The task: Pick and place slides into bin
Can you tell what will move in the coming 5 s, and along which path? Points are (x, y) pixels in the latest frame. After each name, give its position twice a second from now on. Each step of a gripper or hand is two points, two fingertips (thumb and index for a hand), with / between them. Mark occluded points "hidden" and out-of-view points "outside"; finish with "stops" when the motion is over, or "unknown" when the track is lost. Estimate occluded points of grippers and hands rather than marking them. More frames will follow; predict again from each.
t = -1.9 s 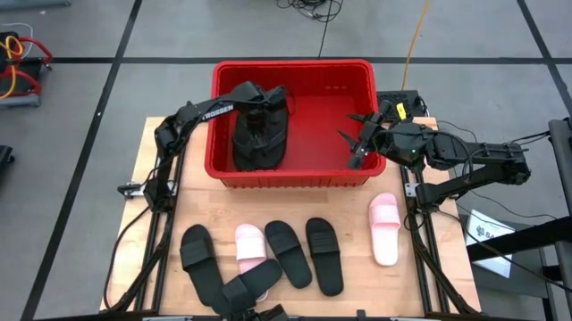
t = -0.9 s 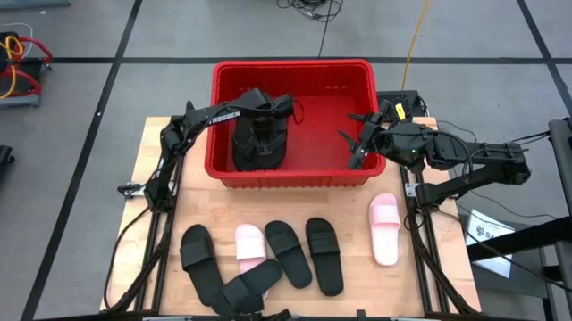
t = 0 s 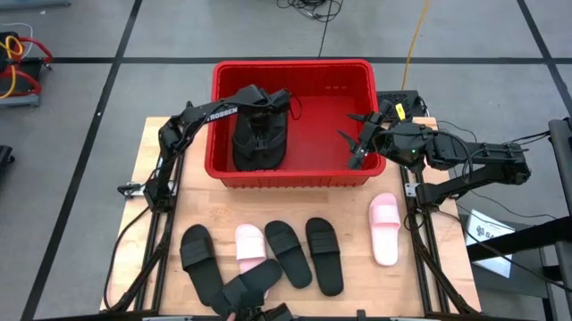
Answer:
robot's left gripper: (259, 131)/(260, 139) (259, 140)/(259, 148) (258, 141)/(259, 149) (247, 121)/(251, 130) (247, 139)/(252, 149) (251, 167)/(256, 178) (250, 175)/(254, 187) stops
robot's right gripper: (338, 129)/(345, 116) (338, 129)/(345, 116) (338, 129)/(345, 116) (341, 137)/(348, 123) (357, 174)/(358, 160) (374, 225)/(368, 212) (379, 232)/(375, 220) (380, 225)/(377, 214) (380, 219)/(379, 209) (380, 216)/(380, 215) (368, 226)/(368, 226)

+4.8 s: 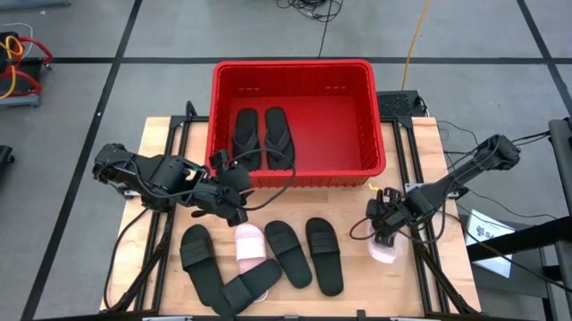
pink slide: (384, 234) (373, 238) (354, 225) (346, 219) (341, 215) (341, 217) (341, 218) (338, 216) (330, 208) (321, 195) (307, 161)
robot's left gripper: (250, 178)/(254, 191) (250, 179)/(253, 191) (264, 186)/(264, 199) (283, 186)/(280, 200) (299, 190)/(295, 203) (303, 192)/(299, 204) (302, 199)/(301, 201) (300, 199)/(299, 200) (294, 194)/(294, 194) (284, 192)/(283, 193) (265, 166)/(265, 167)
robot's right gripper: (375, 223)/(375, 223) (360, 223)/(360, 223) (336, 205)/(336, 205) (329, 207)/(329, 207) (329, 207)/(329, 207) (330, 211)/(330, 211) (330, 211)/(330, 211) (328, 204)/(327, 199) (333, 205)/(331, 195) (343, 204)/(341, 195) (354, 200)/(352, 192)

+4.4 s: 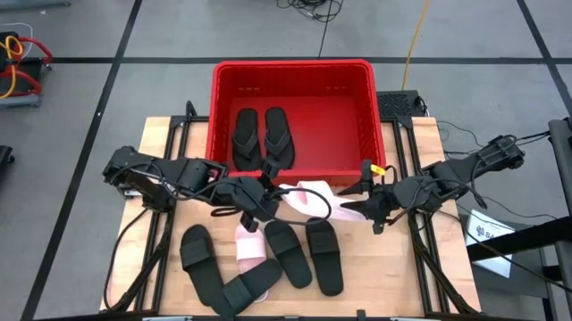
pink slide: (324, 202) (310, 168) (296, 133) (284, 104) (282, 96) (272, 81) (269, 77) (275, 89) (282, 99) (289, 109) (294, 117)
robot's left gripper: (286, 194)/(286, 195) (270, 175)/(270, 175) (249, 129)/(249, 129) (257, 122)/(258, 122) (259, 118)/(259, 118) (252, 109)/(252, 109) (251, 109)/(251, 109) (254, 115)/(254, 115) (271, 119)/(271, 119) (286, 123)/(286, 123) (286, 127)/(286, 127)
robot's right gripper: (341, 204)/(339, 195) (351, 201)/(349, 192) (356, 199)/(354, 192) stops

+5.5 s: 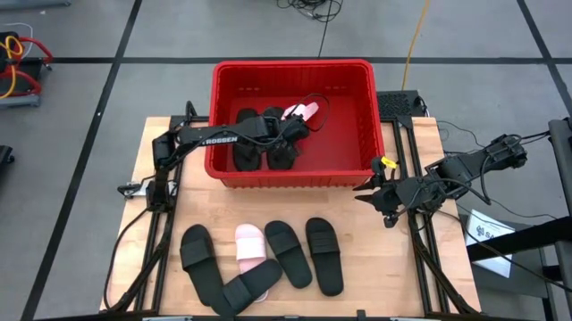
pink slide: (296, 119) (291, 114) (293, 118) (293, 121) (296, 126) (299, 130) stops
robot's left gripper: (286, 128)/(286, 129) (284, 124)/(284, 124) (283, 128)/(284, 129) (286, 130)/(288, 133) (289, 135)/(292, 141) (287, 127)/(292, 133) (278, 118)/(281, 124) (254, 107)/(257, 113) (272, 120)/(273, 126) (288, 132)/(286, 138) (285, 134)/(283, 141)
robot's right gripper: (355, 197)/(353, 191) (355, 197)/(353, 191) (355, 197)/(353, 191) (355, 197)/(353, 191) (355, 197)/(353, 191) (355, 197)/(353, 191) (348, 165)/(349, 159) (348, 143)/(351, 138) stops

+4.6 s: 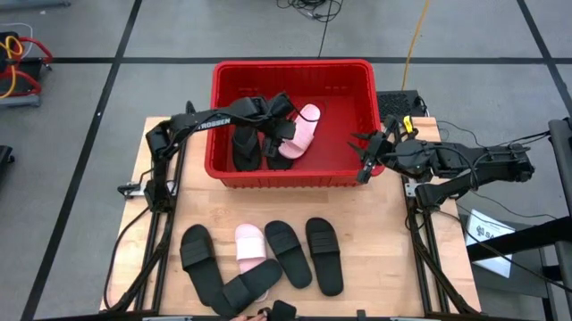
pink slide: (299, 131) (301, 130) (303, 129) (306, 126) (312, 122) (318, 124) (324, 120) (327, 120) (332, 124) (330, 128) (327, 130)
human hand: (265, 319)/(264, 313) (266, 319)/(266, 311) (267, 318)/(269, 309) (269, 317)/(272, 307) (273, 315)/(275, 305) outside outside outside outside outside outside
robot's left gripper: (286, 135)/(284, 142) (285, 135)/(283, 141) (289, 128)/(289, 135) (294, 126)/(294, 133) (299, 120)/(299, 124) (307, 122)/(307, 122) (315, 121)/(315, 121) (317, 126)/(317, 126) (322, 129)/(323, 130) (321, 131)/(326, 135) (317, 121)/(322, 126)

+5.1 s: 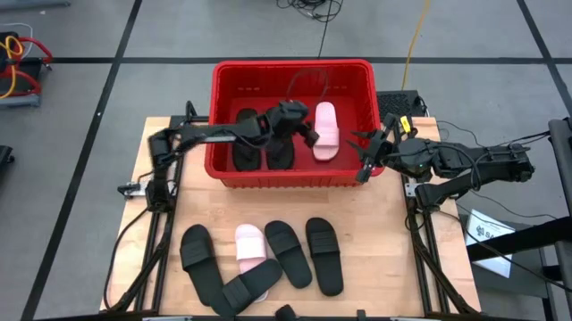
pink slide: (252, 262) (252, 262) (252, 262) (252, 262) (252, 262) (252, 262) (252, 262) (252, 262) (252, 253) (244, 231) (239, 218)
black slide: (247, 287) (247, 287) (247, 287) (247, 287) (247, 287) (247, 287) (247, 287) (248, 286) (254, 276) (241, 256) (231, 247)
black slide: (288, 254) (288, 254) (288, 254) (288, 254) (288, 254) (288, 254) (288, 254) (288, 254) (290, 249) (289, 242) (289, 242)
robot's left gripper: (310, 114)/(315, 120) (270, 137)/(274, 144) (254, 190)/(257, 199) (237, 232)/(239, 241) (242, 257)/(243, 266) (247, 256)/(247, 264) (244, 251)/(245, 259) (241, 249)/(241, 257) (243, 244)/(243, 245) (237, 228)/(237, 228) (234, 215)/(234, 215)
robot's right gripper: (346, 139)/(349, 133) (342, 148)/(344, 142) (340, 179)/(339, 173) (343, 191)/(341, 184) stops

